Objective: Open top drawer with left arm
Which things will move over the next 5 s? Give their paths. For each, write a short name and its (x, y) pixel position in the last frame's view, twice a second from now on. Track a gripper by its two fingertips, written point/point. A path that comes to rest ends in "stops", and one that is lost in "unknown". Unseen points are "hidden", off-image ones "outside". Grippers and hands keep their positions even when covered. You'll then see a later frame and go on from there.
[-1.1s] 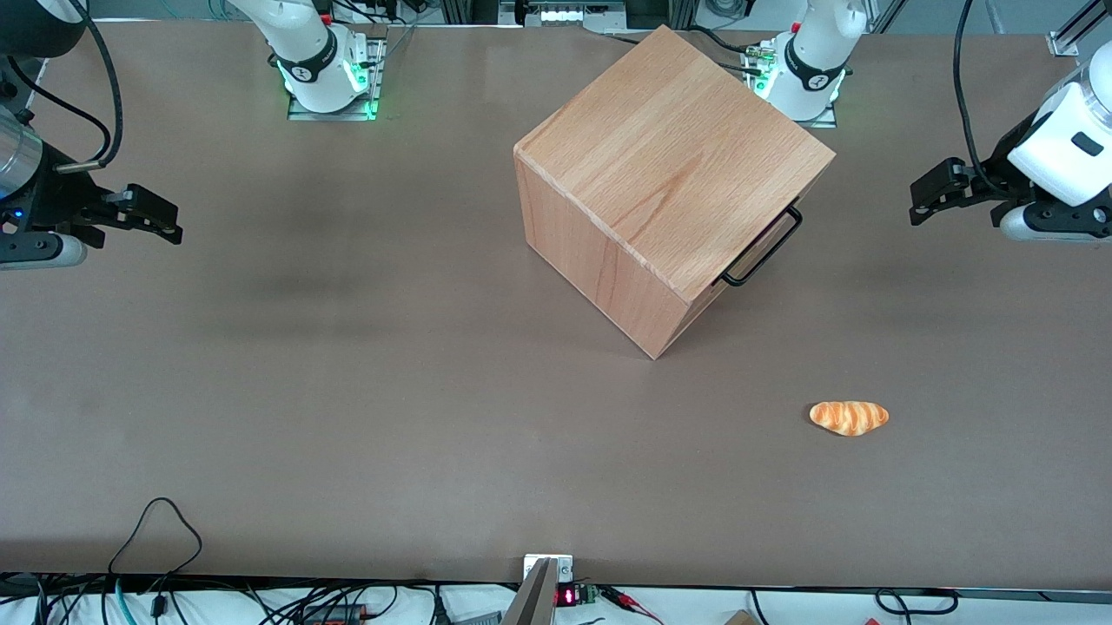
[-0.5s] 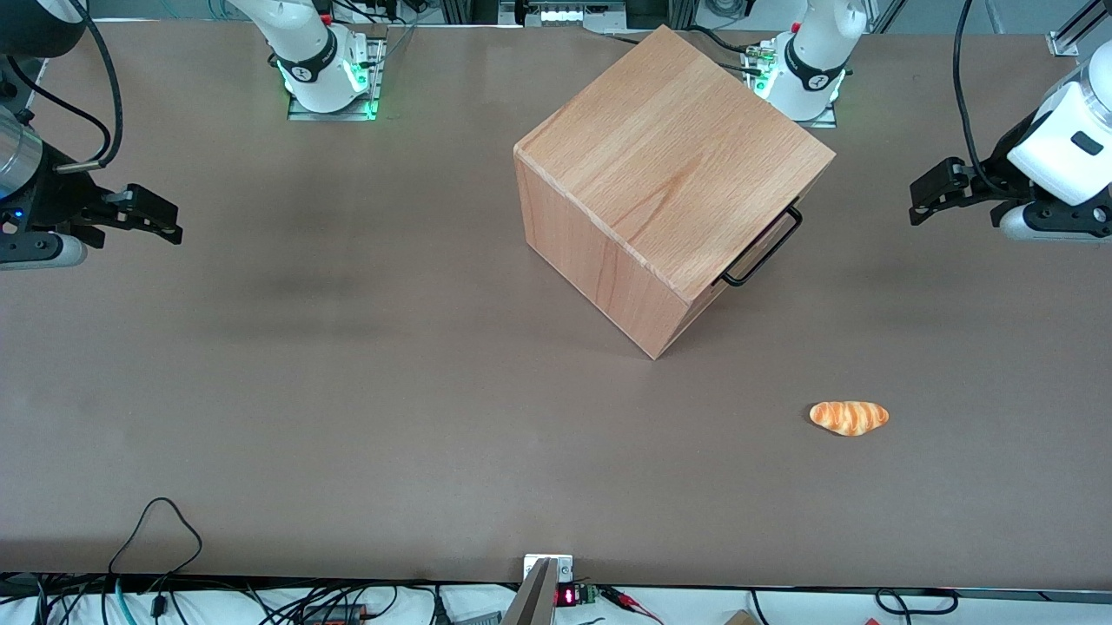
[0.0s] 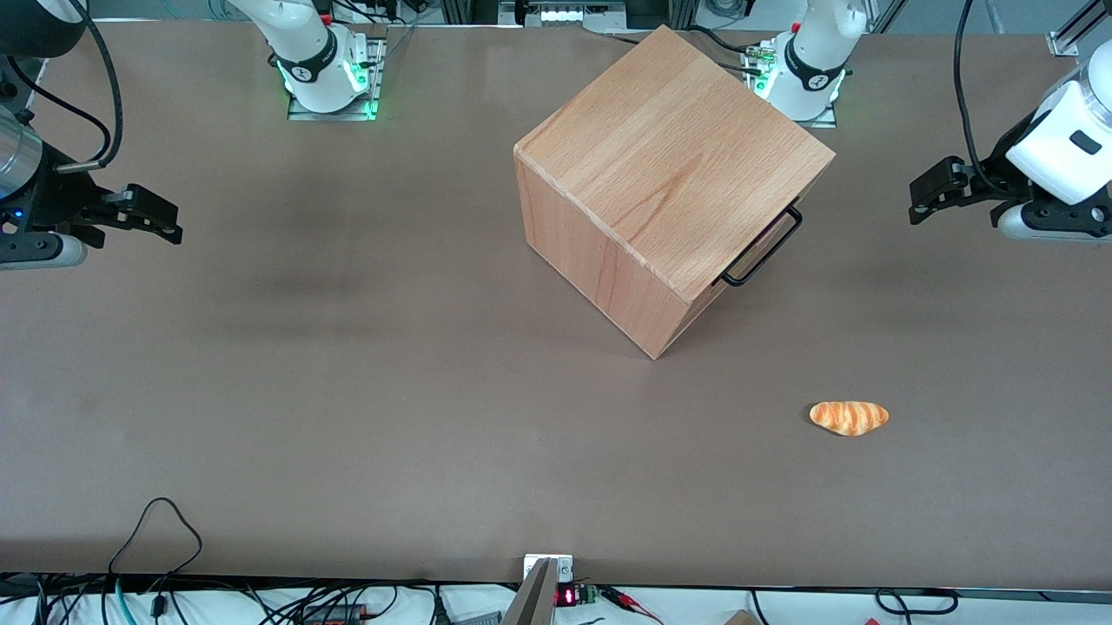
wooden top drawer with black handle: (676, 193) (676, 193) (676, 193) (676, 193) (676, 193) (676, 193) (681, 197) (705, 218) (729, 237) (750, 254) (770, 270)
gripper: (913, 216)/(988, 218) (883, 222)/(952, 230) (834, 229)/(888, 255) (792, 232)/(837, 267) (778, 240)/(819, 277) (767, 244)/(806, 281) (763, 252)/(801, 290) (790, 279)/(831, 316) (813, 287)/(855, 321) (852, 301)/(896, 333) (888, 316)/(938, 344)

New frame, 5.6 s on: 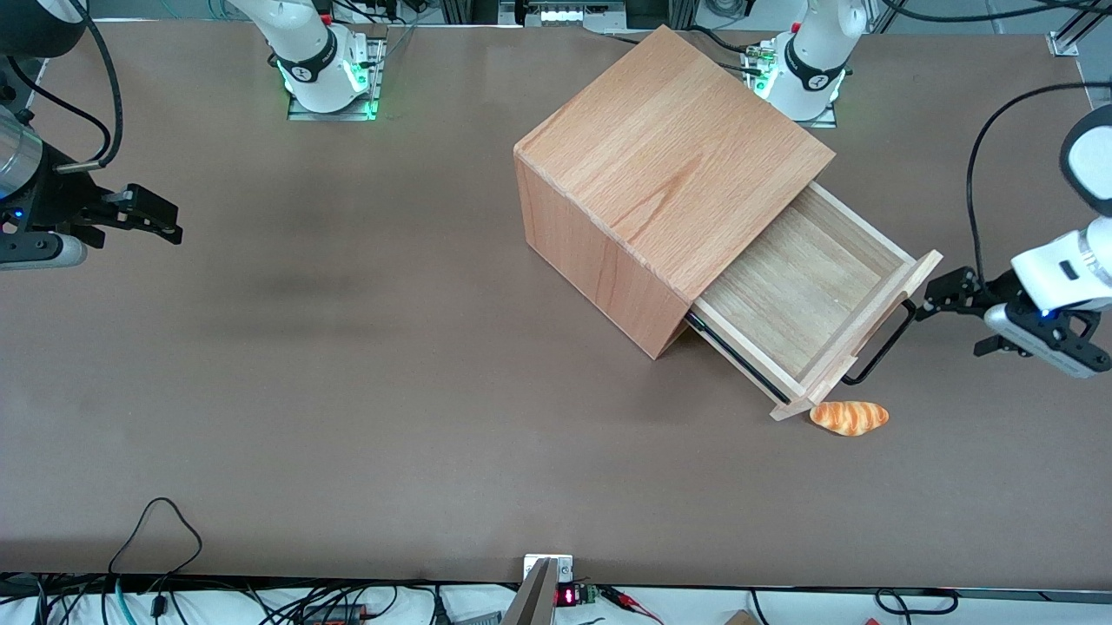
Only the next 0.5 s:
gripper: (920, 312)/(974, 343) (943, 238)/(1008, 260)

